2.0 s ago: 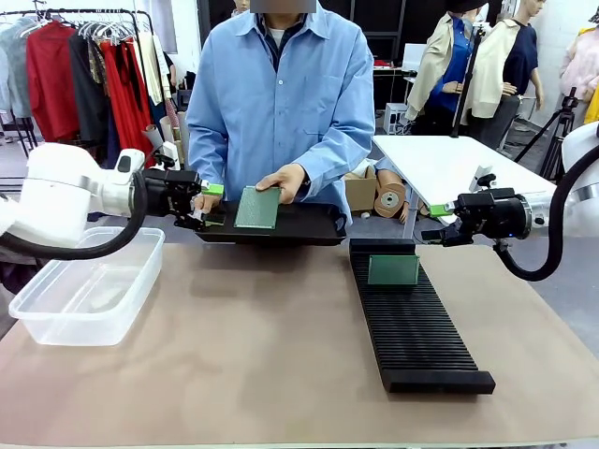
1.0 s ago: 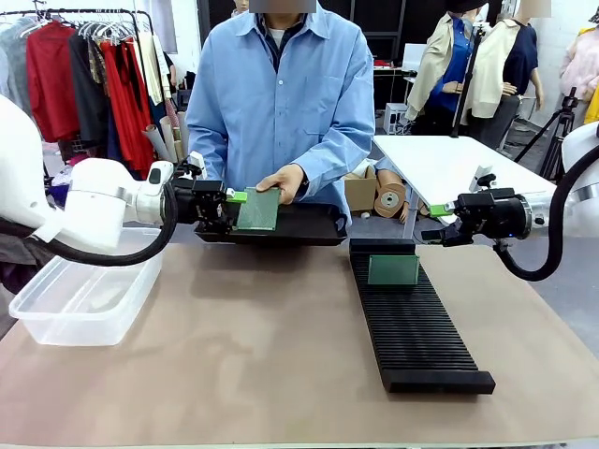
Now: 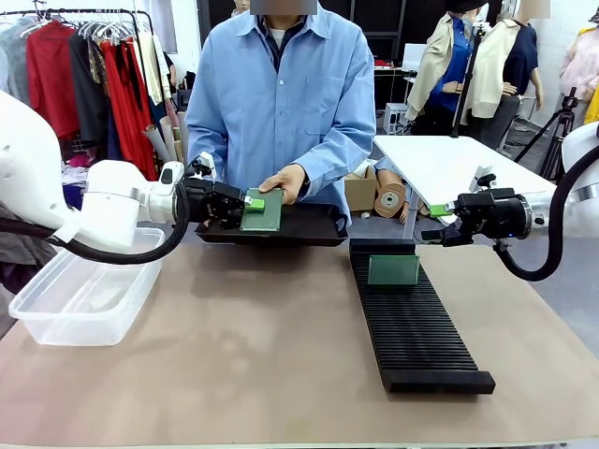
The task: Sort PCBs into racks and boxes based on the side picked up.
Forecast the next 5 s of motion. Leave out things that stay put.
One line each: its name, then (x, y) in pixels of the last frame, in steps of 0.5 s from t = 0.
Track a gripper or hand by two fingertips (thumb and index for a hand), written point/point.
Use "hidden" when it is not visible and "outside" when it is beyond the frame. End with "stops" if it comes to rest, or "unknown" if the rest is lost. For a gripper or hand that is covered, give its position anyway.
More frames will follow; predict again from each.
green circuit board: (261, 210) (261, 211) (261, 211) (261, 211) (261, 211) (261, 211) (246, 203) (203, 200) (157, 219) (118, 234) (106, 254)
hand on the left: (209, 211)/(207, 225) (209, 211)/(207, 225) (209, 211)/(207, 225) (209, 211)/(207, 225) (207, 210)/(205, 224) (203, 210)/(201, 225) (198, 211)/(197, 226) (196, 211)/(196, 226) (200, 210)/(199, 224) (205, 207)/(206, 220) (210, 205)/(212, 219)
hand on the right: (260, 190)/(272, 198) (259, 191)/(272, 199) (259, 191)/(272, 199) (259, 191)/(272, 199) (283, 179)/(285, 192) (343, 209)/(343, 224) (339, 207)/(331, 222) (338, 208)/(330, 223) (341, 210)/(333, 224) (347, 210)/(339, 224) (352, 210)/(343, 225)
robot's left gripper: (265, 203)/(266, 214) (266, 208)/(266, 209) (266, 209)/(266, 210) (266, 209)/(266, 210) (266, 209)/(266, 210) (266, 209)/(266, 210) (257, 205)/(257, 205) (215, 190)/(215, 191) (158, 221)/(158, 222) (117, 236)/(116, 236) (110, 252)/(109, 252)

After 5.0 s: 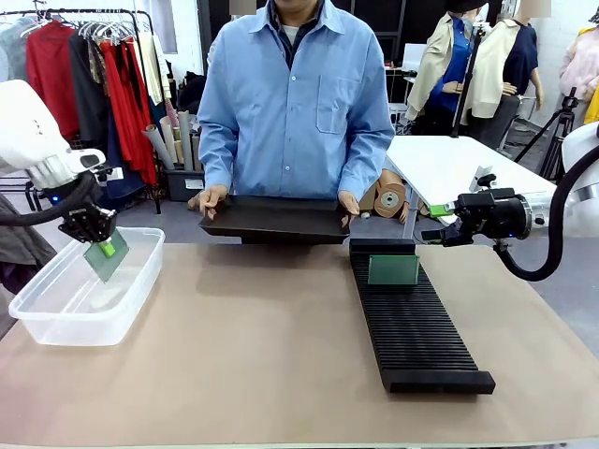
green circuit board: (106, 254) (116, 268) (122, 277) (119, 290) (117, 297) stops
robot's left gripper: (110, 252)/(109, 252) (119, 273)/(118, 273) (128, 278)/(127, 278) (131, 278)/(115, 281) (125, 262)/(92, 267) (121, 258)/(86, 262) (121, 260)/(86, 264) (122, 260)/(86, 264) (139, 241)/(111, 255) (143, 217)/(131, 246) (140, 199)/(136, 230)

